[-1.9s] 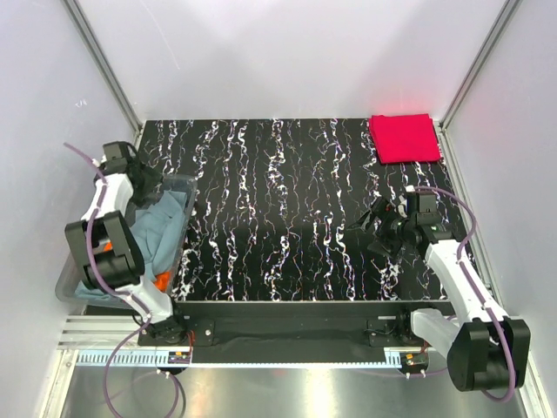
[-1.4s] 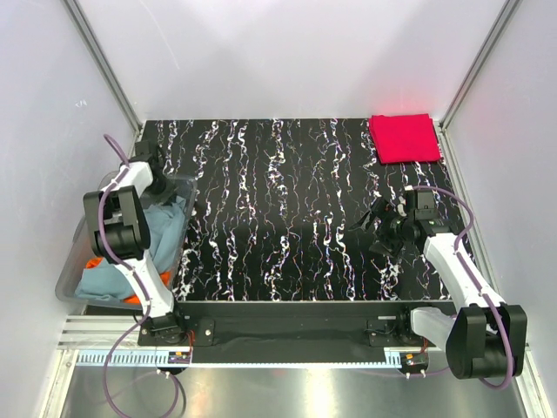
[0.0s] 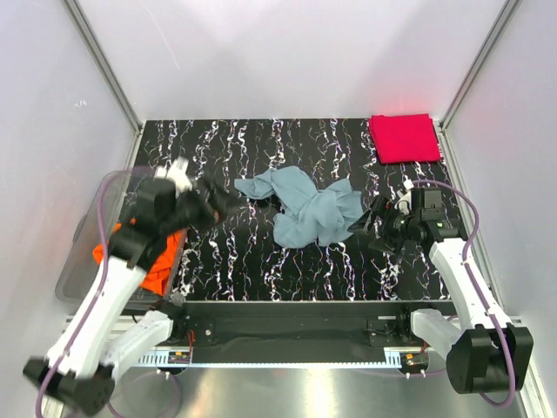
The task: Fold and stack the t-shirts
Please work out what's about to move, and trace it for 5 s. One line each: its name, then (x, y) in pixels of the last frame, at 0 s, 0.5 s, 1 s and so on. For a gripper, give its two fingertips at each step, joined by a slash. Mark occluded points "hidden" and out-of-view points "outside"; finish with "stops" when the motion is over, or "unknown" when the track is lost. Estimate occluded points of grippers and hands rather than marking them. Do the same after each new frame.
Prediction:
grey-blue t-shirt: (308, 207) (310, 209) (310, 210) (306, 204) (293, 188) (259, 177) (244, 232) (277, 227) (291, 226) (295, 226) (304, 222)
robot's left gripper: (228, 216)/(246, 201) (264, 221)/(290, 220) (262, 196)/(286, 193) (278, 195)/(284, 194) (254, 142)/(254, 142) (194, 107)/(194, 107) (162, 93)/(162, 93) (248, 123)/(266, 125) (250, 171)/(272, 177) (250, 246)/(272, 245) (261, 222)/(282, 218)
robot's right gripper: (350, 230)/(369, 244) (347, 226)/(364, 242) (337, 187)/(352, 198) (335, 199)/(338, 201) (361, 176)/(361, 176) (411, 192)/(411, 192) (448, 207)/(448, 207) (407, 217)/(407, 217) (390, 240)/(390, 240) (397, 243)/(402, 246) (395, 233)/(412, 251)

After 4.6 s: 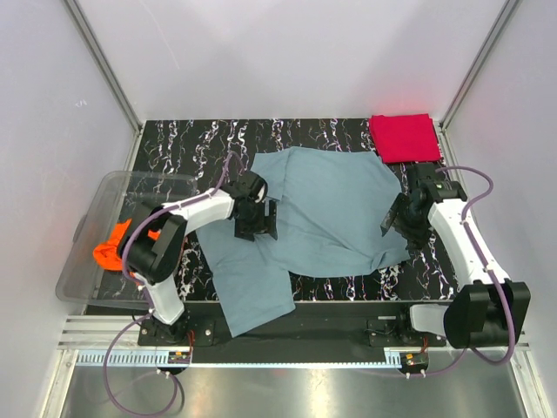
grey-blue t-shirt: (296, 226) (308, 220) (308, 218) (302, 204) (301, 201) (301, 200) (301, 199) (301, 199) (305, 194) (306, 193) (303, 187)
robot's left gripper: (254, 240)/(276, 238) (257, 216)/(278, 211) (244, 223)/(265, 222) (251, 199)/(272, 196) (235, 236)/(258, 229) (231, 290)/(247, 281) (228, 290)/(242, 282) (244, 276)/(244, 276) (253, 233)/(253, 233) (252, 234)/(252, 234) (245, 211)/(245, 211)
robot's right gripper: (385, 235)/(406, 247) (392, 231)/(407, 245) (374, 226)/(379, 231) (365, 189)/(373, 196) (377, 201)/(392, 212) (372, 217)/(386, 228) (370, 225)/(384, 236) (373, 226)/(387, 238) (402, 248)/(407, 256) (395, 248)/(399, 256) (405, 239)/(405, 239)

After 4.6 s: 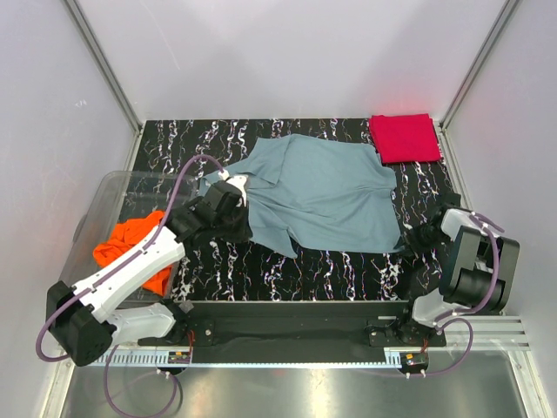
grey-blue t-shirt: (306, 193) (303, 185) (293, 185) (303, 207) (312, 229) (316, 223) (314, 217) (313, 215) (294, 162) (242, 201) (277, 225)
robot's left gripper: (251, 234)/(251, 234) (242, 198)/(242, 198) (180, 138)/(180, 138) (4, 130)/(4, 130) (281, 72)/(281, 72) (275, 102)/(275, 102) (255, 98)/(255, 98) (251, 112)/(251, 112) (207, 29)/(207, 29) outside (152, 10)/(152, 10)
robot's right gripper: (396, 249)/(398, 252) (412, 226)/(412, 226) (454, 187)/(454, 187) (483, 205)/(483, 205) (462, 179)/(462, 179) (441, 183)/(441, 183) (438, 170)/(438, 170) (436, 170)/(436, 170) (470, 124)/(470, 124) (500, 163)/(500, 163) (478, 144)/(478, 144)

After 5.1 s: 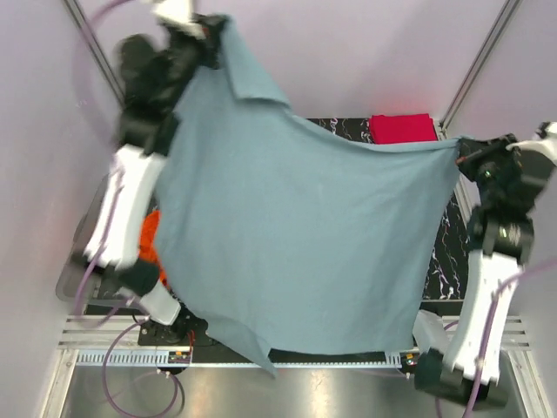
grey-blue t-shirt: (296, 226) (320, 230) (325, 214) (326, 218) (327, 229) (327, 233) stops
robot's left gripper: (222, 18)/(222, 18) (260, 126)/(260, 126) (260, 100)/(260, 100) (261, 115)/(261, 115) (257, 152)/(257, 152) (249, 172)/(249, 172) (246, 181)/(246, 181) (242, 190)/(242, 190) (241, 208)/(243, 208) (240, 170)/(250, 168) (245, 180)/(251, 177)
robot's right gripper: (463, 141)/(463, 141) (429, 163)/(429, 163) (430, 153)/(430, 153) (430, 154)/(430, 154) (430, 161)/(430, 161) (428, 176)/(428, 176) (429, 185)/(429, 185) (431, 191)/(431, 191) (430, 199)/(431, 199) (434, 167)/(441, 174) (419, 182)/(421, 184)

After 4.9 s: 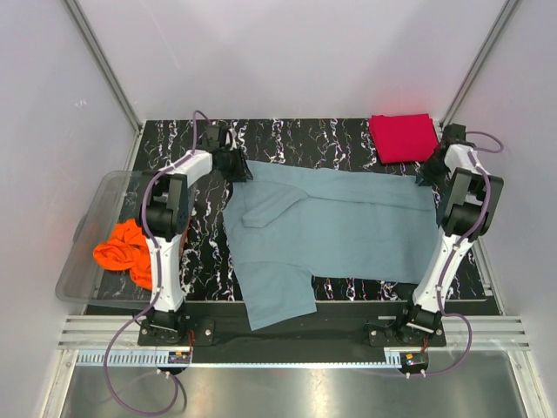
robot's left gripper: (245, 180)/(251, 177) (232, 180)/(249, 175) (234, 228)/(251, 223) (252, 209)/(254, 208) (259, 180)/(259, 180) (261, 175)/(261, 174) (259, 173)/(260, 173) (257, 178)/(257, 178) (252, 186)/(252, 186) (248, 210)/(248, 210) (247, 217)/(248, 216)
robot's right gripper: (418, 183)/(420, 185) (414, 167)/(424, 176) (278, 202)/(287, 207) (283, 218)/(291, 223) (281, 213)/(282, 213) (279, 207)/(284, 211) (280, 203)/(283, 206) (282, 205)/(282, 205) (285, 206)/(285, 206) (292, 215)/(292, 215) (300, 215)/(300, 215)

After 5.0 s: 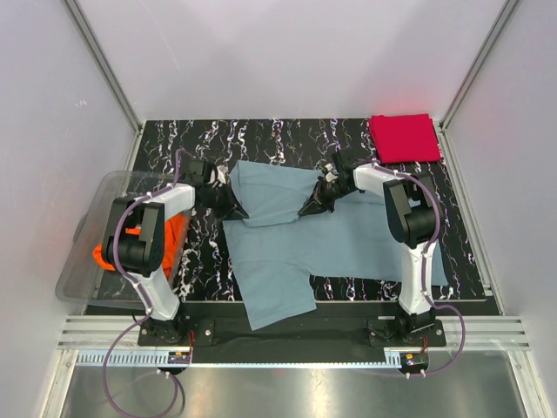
robot's left gripper: (247, 217)/(248, 216) (231, 215)/(246, 208) (240, 226)/(253, 219) (249, 223)/(260, 216) (255, 227)/(258, 225) (251, 225)/(251, 225) (245, 234)/(250, 229) (248, 184)/(255, 179) (247, 187)/(252, 182) (249, 160)/(257, 155) (249, 168)/(253, 164)
robot's right gripper: (300, 215)/(300, 215) (304, 218)/(304, 218) (305, 218)/(305, 218) (305, 218)/(305, 218) (305, 218)/(305, 218) (306, 218)/(306, 218) (315, 222)/(316, 223) (320, 190)/(327, 193) (366, 184)/(373, 188) (386, 184)/(394, 189) (413, 183)/(419, 188)

